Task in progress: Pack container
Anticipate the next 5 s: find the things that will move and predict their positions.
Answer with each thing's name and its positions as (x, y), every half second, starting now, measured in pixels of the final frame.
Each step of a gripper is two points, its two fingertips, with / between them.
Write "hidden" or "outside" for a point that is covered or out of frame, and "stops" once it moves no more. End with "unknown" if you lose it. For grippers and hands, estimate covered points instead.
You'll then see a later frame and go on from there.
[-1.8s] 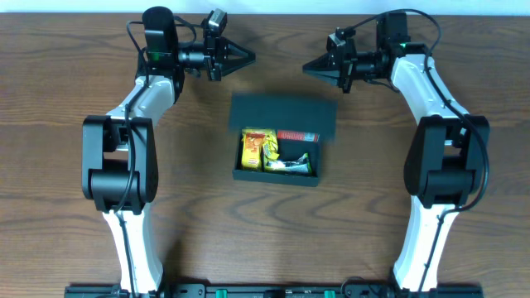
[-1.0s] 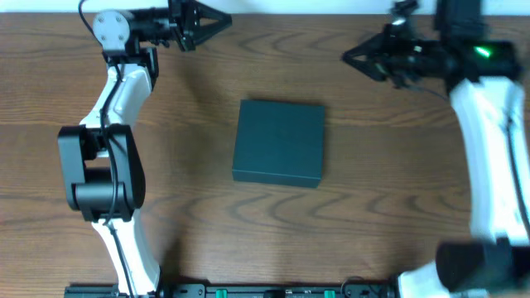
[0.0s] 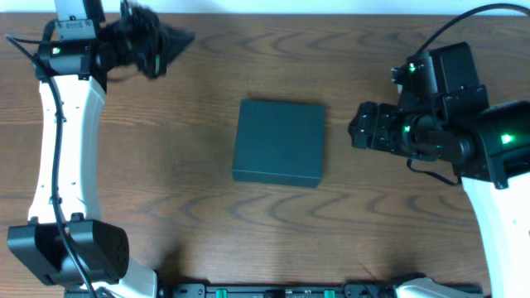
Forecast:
dark green box with hinged lid: (278, 143) (278, 143) (278, 143) (278, 143) (278, 135) (282, 121) (281, 108) (291, 100) (291, 100) (289, 102) (283, 108)
left gripper: (194, 35)/(194, 38) (176, 99)/(176, 103) (206, 134)/(206, 137) (234, 138)/(234, 142) (237, 130)/(237, 133) (239, 119)/(240, 123) (238, 108)/(239, 111) (246, 102)/(247, 105) (232, 98)/(234, 102) (225, 100)/(227, 103) (227, 108)/(229, 112)
right gripper: (351, 132)/(352, 127) (373, 137)/(373, 132) (340, 154)/(340, 151) (320, 151)/(320, 148) (317, 142)/(319, 139) (320, 127)/(322, 124) (320, 117)/(322, 113) (311, 108)/(313, 105) (337, 97)/(338, 94) (347, 95)/(348, 92) (334, 108)/(335, 105)

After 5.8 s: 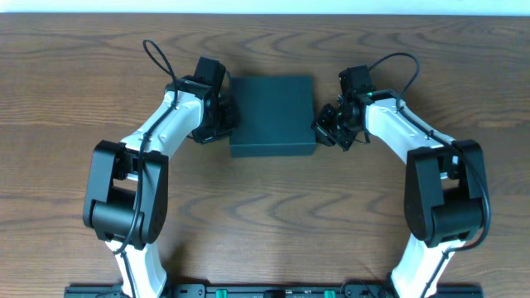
dark green box with hinged lid: (272, 116) (273, 121) (274, 123) stops
left gripper: (231, 123)/(232, 126) (232, 128)/(233, 132) (229, 131)/(230, 135) (227, 122)/(228, 125) (228, 105)/(229, 108) (234, 102)/(235, 105) (234, 108)/(235, 111) (233, 109)/(234, 113) (211, 91)/(212, 95) (170, 104)/(176, 105) (78, 210)/(116, 195)
right gripper: (314, 129)/(315, 126) (315, 134)/(316, 131) (316, 139)/(317, 136) (320, 133)/(321, 129) (326, 119)/(327, 116) (316, 118)/(317, 114) (316, 122)/(316, 118) (317, 120)/(318, 117) (342, 111)/(343, 107) (378, 129)/(386, 123) (391, 214)/(431, 201)

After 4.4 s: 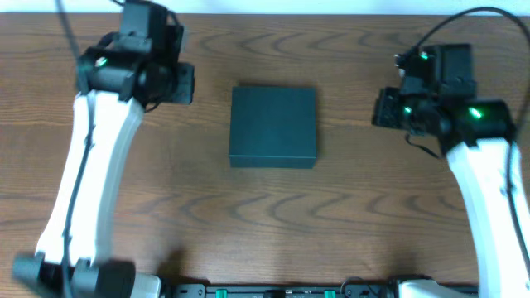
left gripper: (188, 83)/(188, 87) (96, 189)/(128, 177) (17, 296)/(80, 264) (83, 222)/(142, 214) (137, 162)/(192, 173) (137, 168)/(196, 168) (131, 185)/(185, 178) (116, 197)/(162, 170) (114, 187)/(155, 164) (112, 177)/(147, 158) (112, 177)/(147, 158)
right gripper: (376, 112)/(377, 108) (388, 197)/(422, 186) (396, 290)/(457, 263) (383, 241)/(441, 220) (371, 198)/(425, 184) (363, 180)/(409, 175) (365, 177)/(410, 175) (366, 177)/(409, 178) (367, 175)/(412, 176) (369, 174)/(415, 173) (381, 166)/(430, 163)

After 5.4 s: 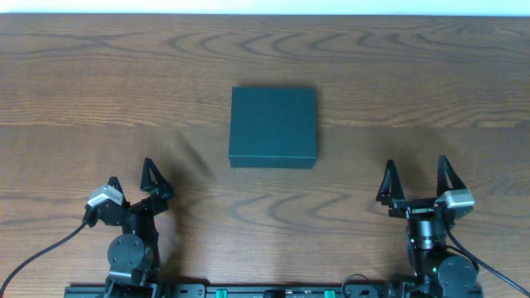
left gripper: (113, 176)/(147, 157) (112, 176)/(146, 157) (112, 177)/(146, 158) (110, 178)/(145, 158) (115, 176)/(150, 159) (121, 174)/(156, 159) (123, 172)/(159, 160) (116, 172)/(157, 161) (118, 167)/(167, 164) stops
right gripper: (390, 160)/(442, 155) (378, 166)/(424, 166) (360, 171)/(405, 164) stops

